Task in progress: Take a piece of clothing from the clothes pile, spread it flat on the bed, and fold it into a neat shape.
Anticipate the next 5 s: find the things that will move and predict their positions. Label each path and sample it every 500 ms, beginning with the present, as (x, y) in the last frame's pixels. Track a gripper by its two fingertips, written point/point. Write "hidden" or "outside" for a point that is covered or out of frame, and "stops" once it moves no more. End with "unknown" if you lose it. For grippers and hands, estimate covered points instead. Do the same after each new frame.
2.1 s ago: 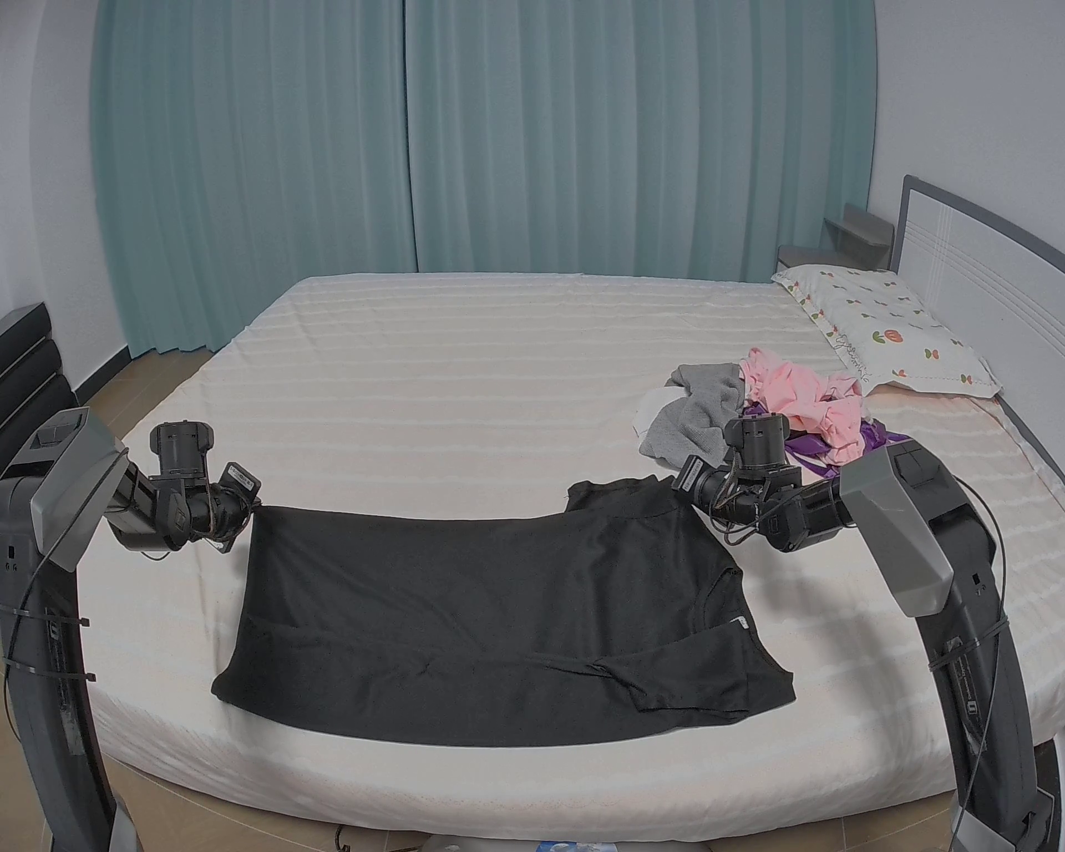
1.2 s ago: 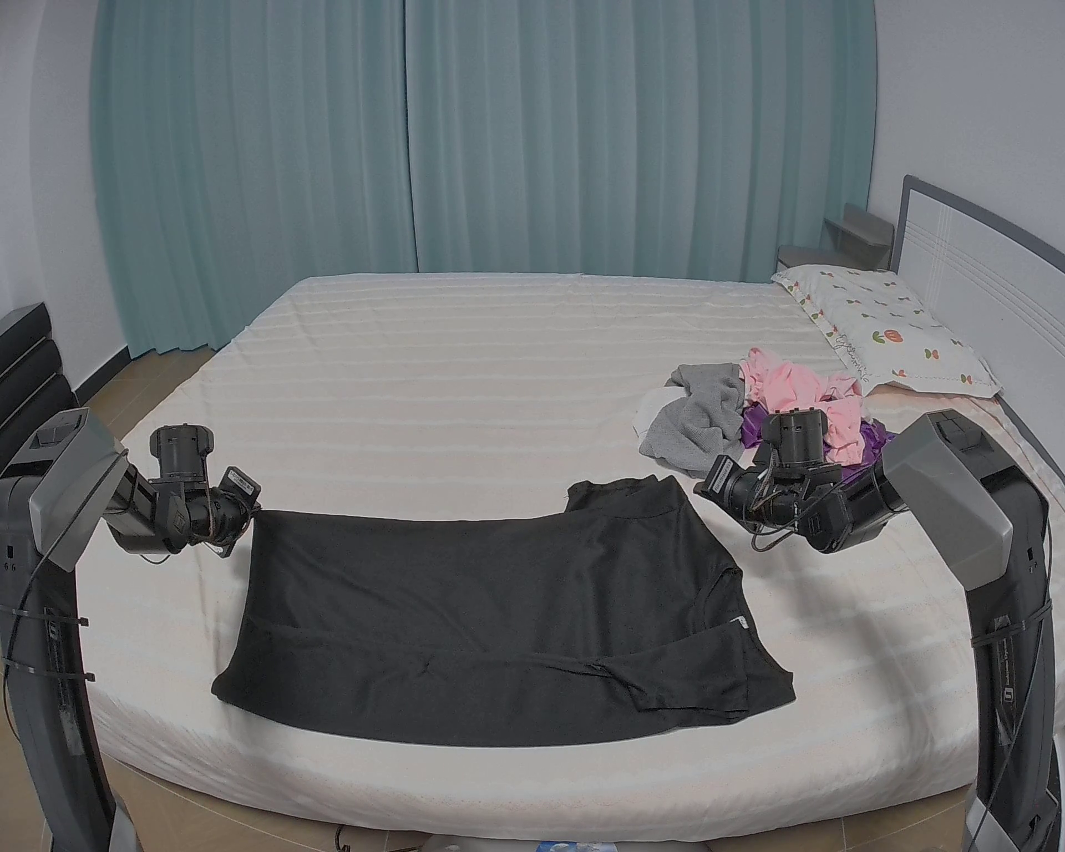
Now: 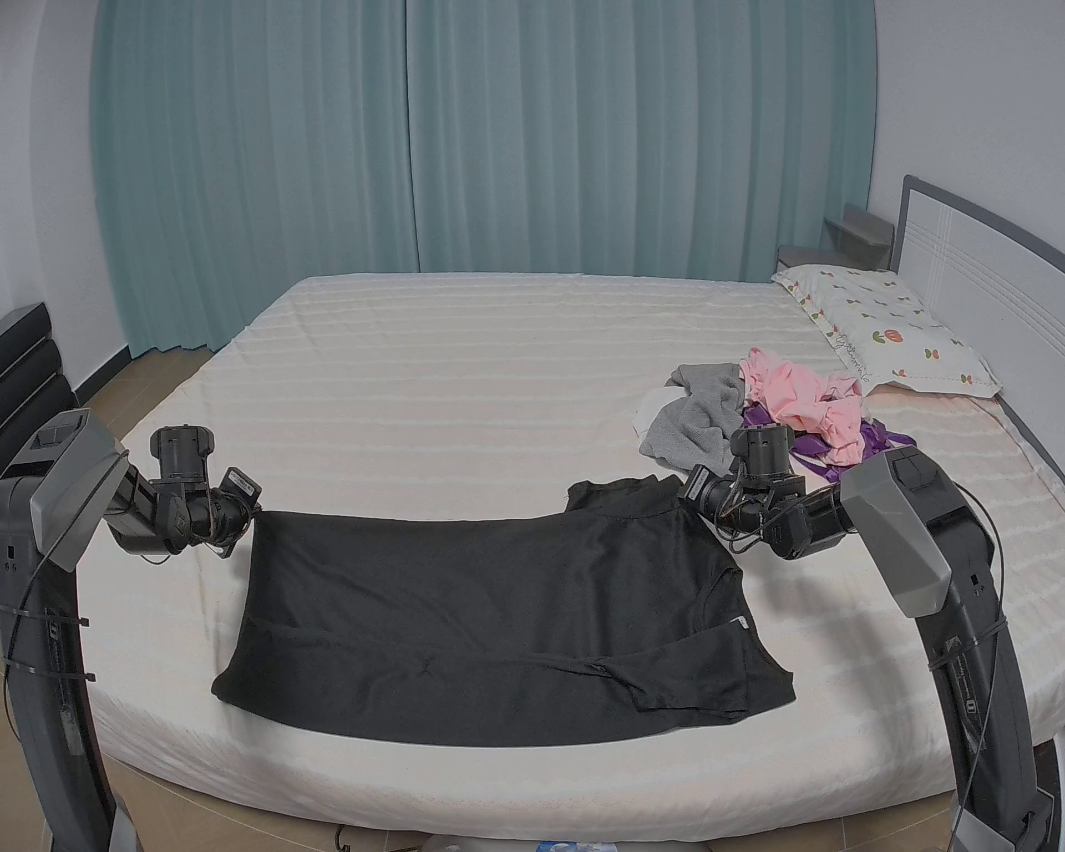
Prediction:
black T-shirt: (501, 616) (501, 611) (501, 605) (502, 616) (504, 635) (505, 647) stops
robot's left gripper: (256, 509)/(257, 506) (252, 496)/(253, 493) (244, 484)/(245, 481) (246, 505)/(248, 502) (242, 536)/(244, 533) (239, 571)/(241, 568) (239, 597)/(244, 593) (224, 590)/(264, 543) (249, 580)/(286, 537) (255, 553)/(257, 551) (251, 557)/(253, 554)
robot's right gripper: (683, 494)/(685, 496) (708, 484)/(710, 486) (722, 477)/(724, 479) (725, 494)/(727, 497) (744, 538)/(746, 540) (755, 581)/(757, 582) (751, 615)/(755, 617) (732, 570)/(774, 601) (723, 571)/(763, 607) (717, 563)/(756, 604) (725, 575)/(737, 587)

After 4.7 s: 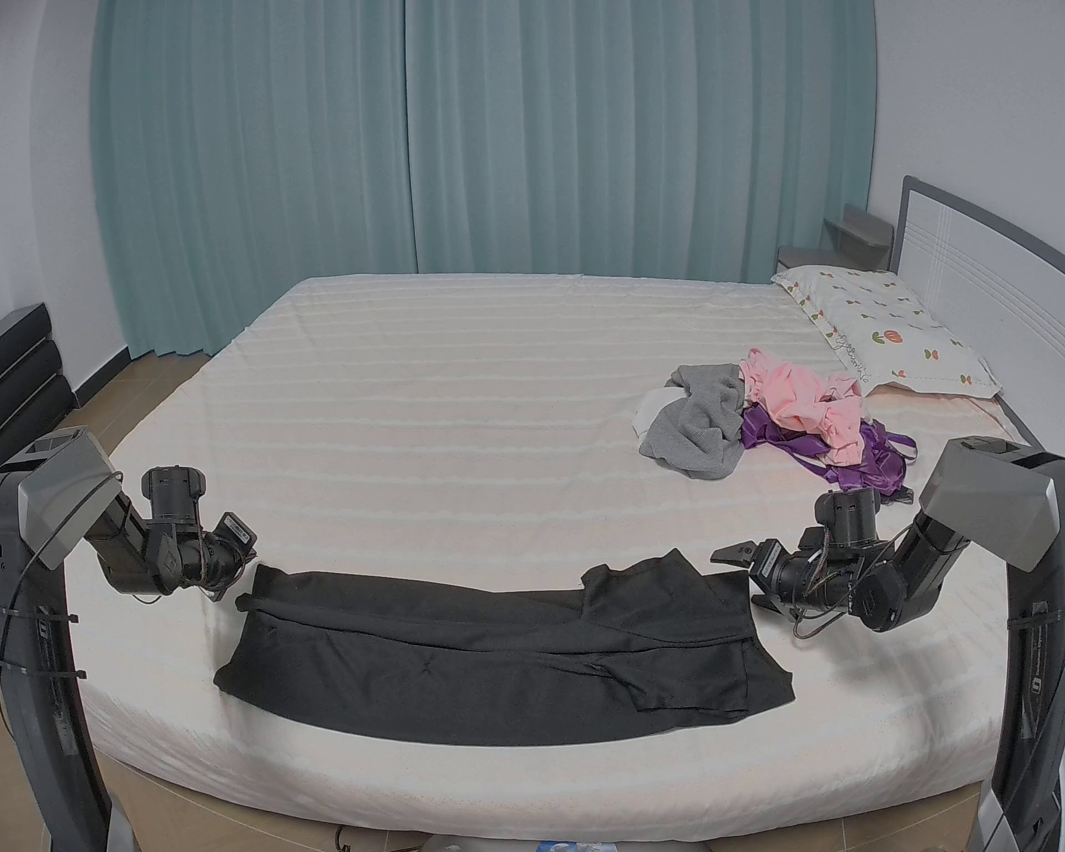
black T-shirt: (506, 654) (506, 654) (506, 654) (506, 654) (507, 650) (508, 647) (508, 647) (509, 633) (509, 616) stops
robot's left gripper: (251, 554)/(253, 551) (252, 560)/(254, 557) (244, 577)/(272, 525) (262, 582)/(287, 548) (259, 556)/(261, 553) (258, 555)/(260, 552) (243, 581)/(273, 533) (231, 617)/(264, 560) (231, 652)/(265, 594) (238, 645)/(265, 602) (248, 633)/(250, 629)
robot's right gripper: (714, 559)/(753, 600) (731, 575)/(734, 578) (736, 575)/(739, 578) (736, 576)/(739, 579) (743, 569)/(745, 572) (747, 567)/(749, 570) (733, 547)/(766, 590) (748, 567)/(785, 618) (755, 592)/(790, 646) (748, 612)/(788, 663) (723, 636)/(769, 683)

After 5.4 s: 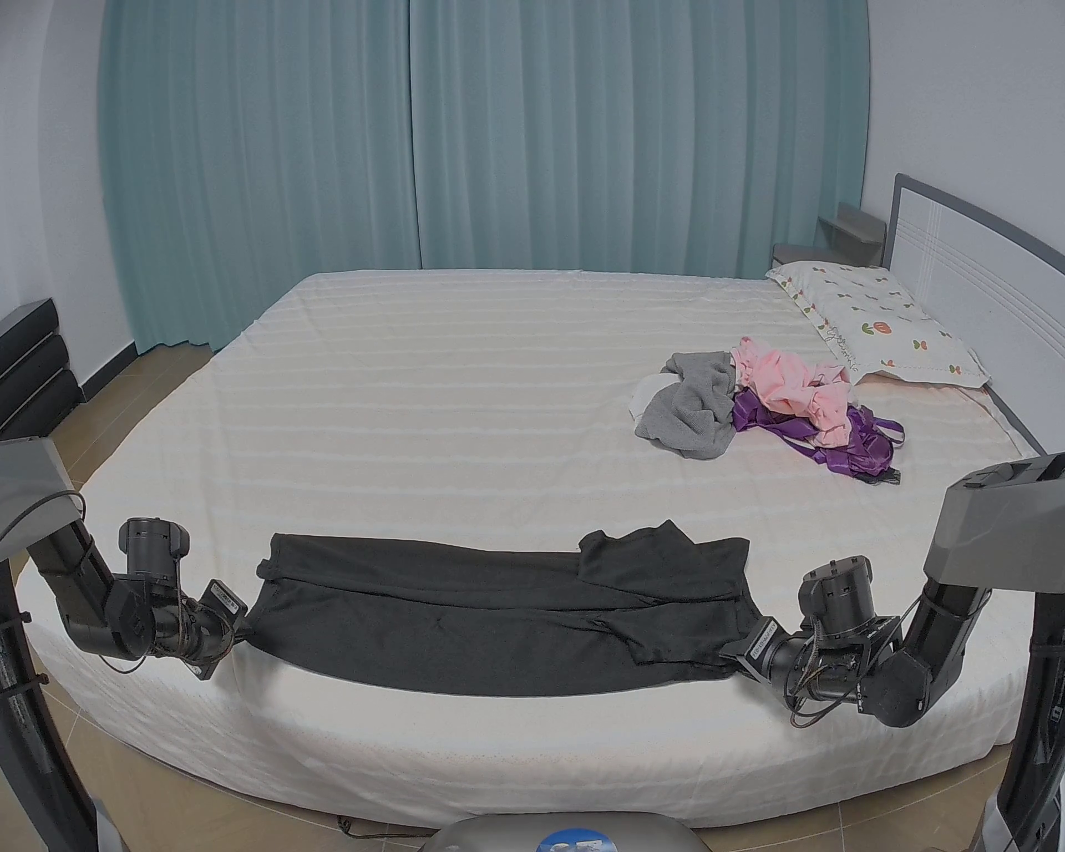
robot's left gripper: (246, 632)/(248, 628) (236, 623)/(238, 619) (230, 634)/(232, 630) (232, 658)/(235, 655) (212, 681)/(258, 635) (242, 617)/(287, 567) (270, 616)/(320, 576) (270, 619)/(320, 588) (281, 610)/(284, 608) (273, 610)/(276, 608) (271, 608)/(274, 606)
robot's right gripper: (725, 650)/(743, 668) (750, 648)/(752, 650) (761, 664)/(764, 667) (764, 685)/(767, 687) (744, 659)/(796, 697) (781, 589)/(826, 633) (738, 591)/(784, 630) (731, 611)/(779, 645) (731, 616)/(779, 649) (715, 615)/(764, 642) (703, 607)/(754, 626)

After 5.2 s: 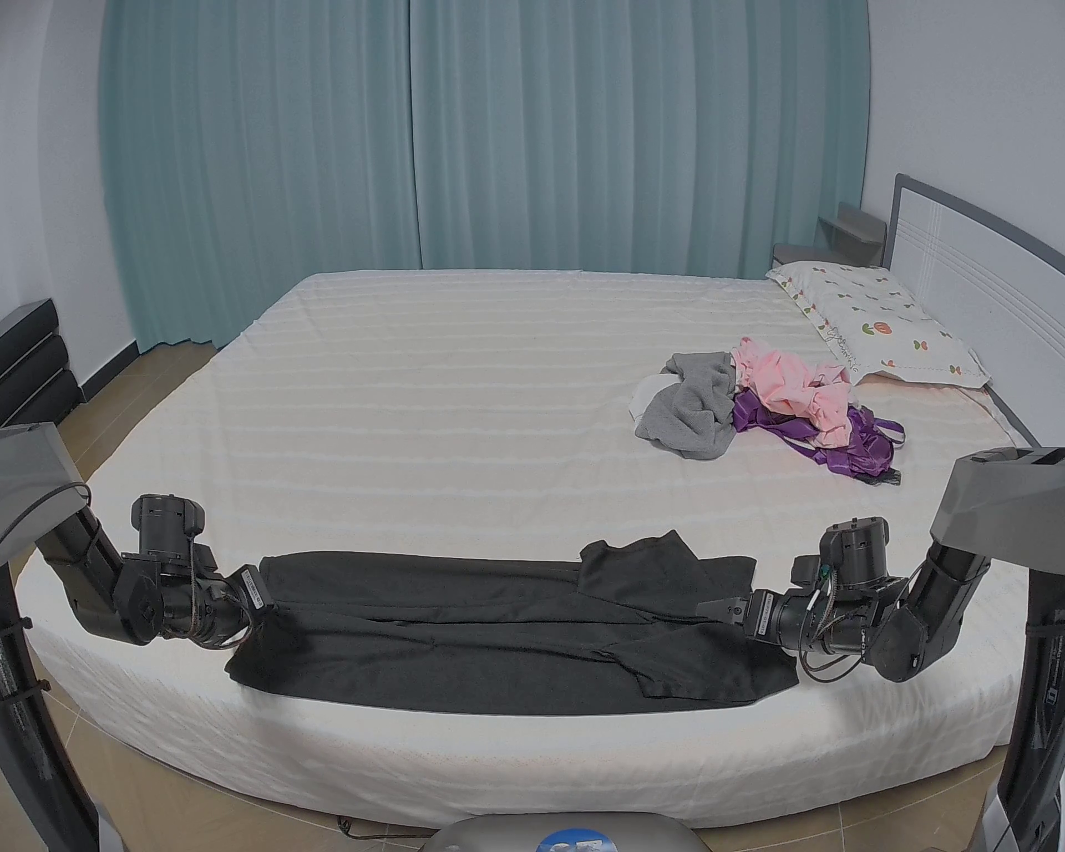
robot's left gripper: (270, 607)/(273, 605) (270, 606)/(273, 604) (268, 605)/(271, 603) (259, 604)/(262, 602) (239, 601)/(242, 599) (225, 611)/(228, 609) (223, 628)/(226, 625) (221, 595)/(223, 592) (241, 599)/(243, 597) (267, 600)/(269, 598) (256, 623)/(295, 589)
robot's right gripper: (701, 609)/(753, 624) (707, 614)/(758, 626) (737, 625)/(740, 625) (752, 619)/(755, 620) (771, 606)/(773, 607) (786, 609)/(789, 610) (798, 613)/(801, 613) (799, 595)/(801, 596) (777, 591)/(780, 592) (754, 602)/(757, 603) (735, 605)/(760, 615)

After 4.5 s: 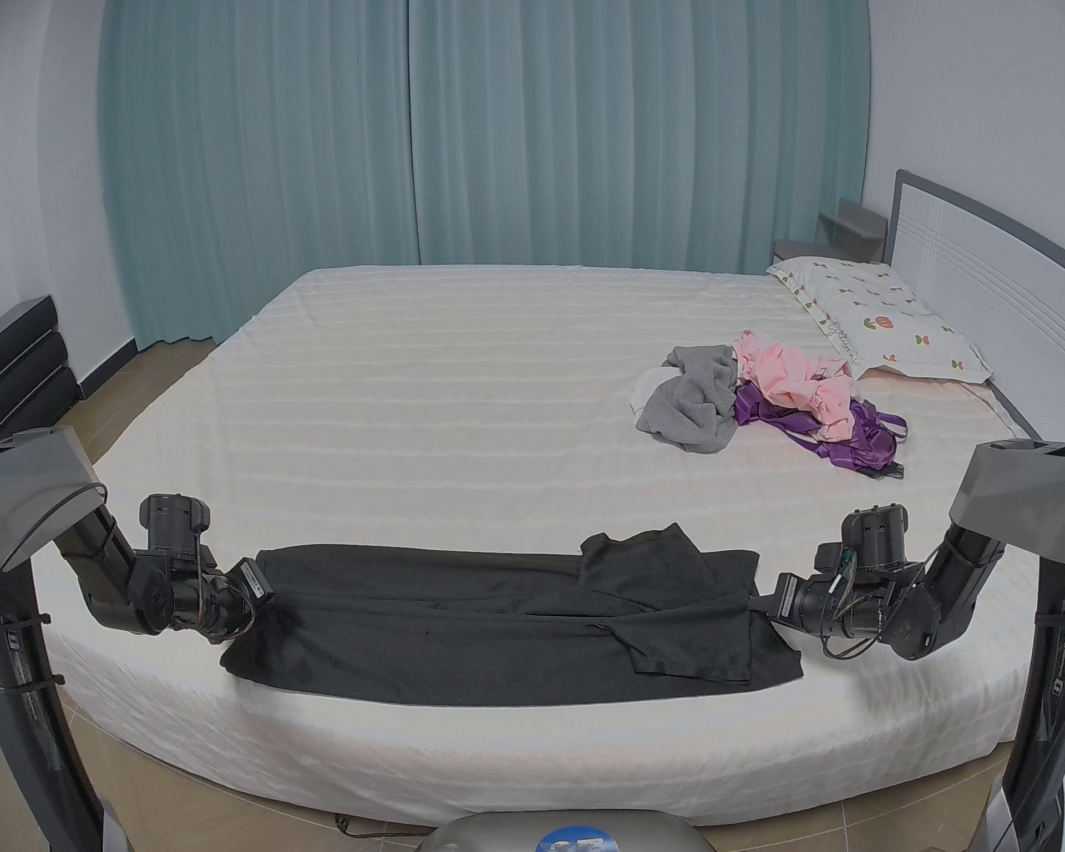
robot's left gripper: (268, 601)/(271, 599) (255, 625)/(296, 587) (236, 601)/(275, 551) (236, 589)/(275, 539) (234, 587)/(278, 547) (229, 598)/(277, 566) (233, 603)/(282, 572) (244, 612)/(295, 584) (268, 601)/(271, 599) (265, 595)/(269, 593) (266, 592)/(269, 590)
robot's right gripper: (753, 604)/(756, 605) (732, 602)/(763, 614) (733, 565)/(779, 593) (738, 553)/(780, 590) (750, 573)/(790, 615) (753, 592)/(793, 634) (750, 598)/(790, 639) stops

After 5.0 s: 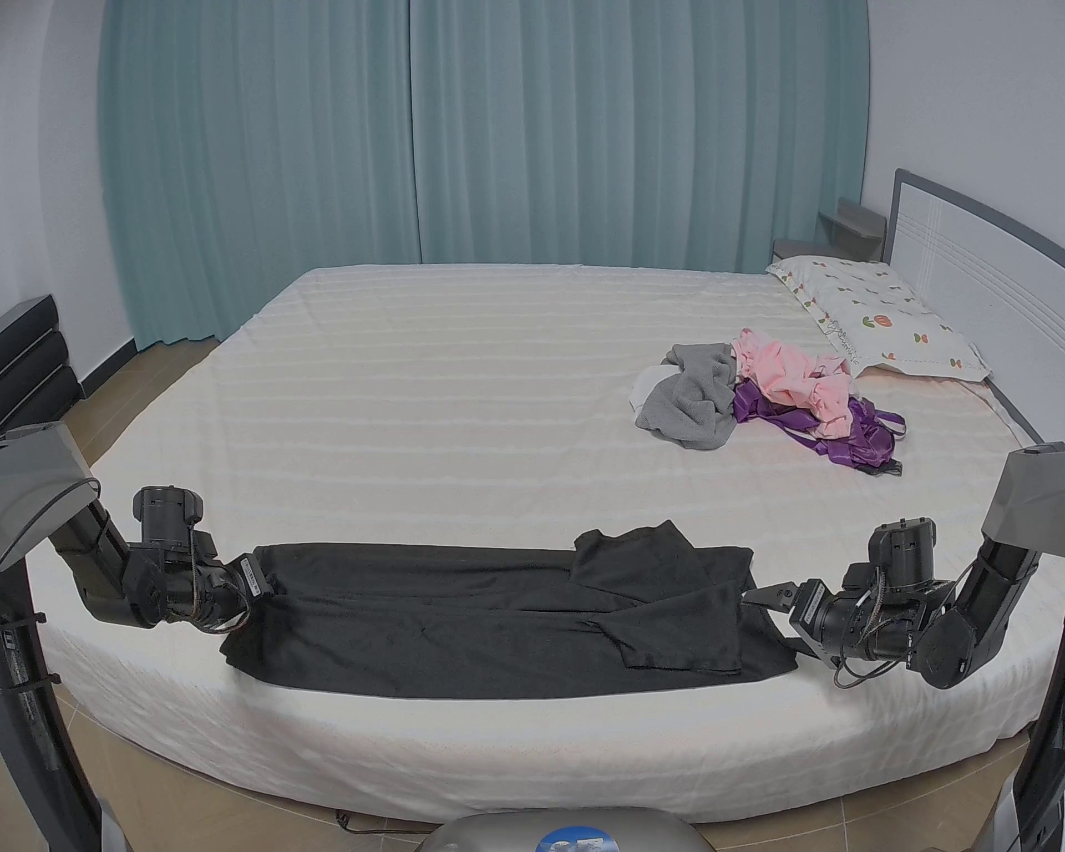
black T-shirt: (506, 614) (491, 608) (477, 603) (463, 597) (427, 599) (405, 607) (406, 612) (418, 610) (443, 609) (518, 610) (550, 619)
robot's left gripper: (266, 592)/(269, 590) (267, 583)/(270, 580) (269, 570)/(272, 567) (301, 533)/(304, 530) (401, 510)/(406, 507) (454, 539)/(478, 528) (410, 570)/(479, 527) (331, 606)/(374, 540) (318, 635)/(350, 566) (322, 646)/(354, 579) (324, 648)/(356, 582)
robot's right gripper: (746, 600)/(787, 641) (746, 599)/(787, 641) (747, 598)/(787, 639) (748, 594)/(787, 637) (746, 595)/(786, 638) (742, 599)/(783, 641) (739, 603)/(780, 645) (735, 608)/(777, 649) (729, 611)/(772, 651) (721, 610)/(766, 649) (664, 620)/(729, 649)

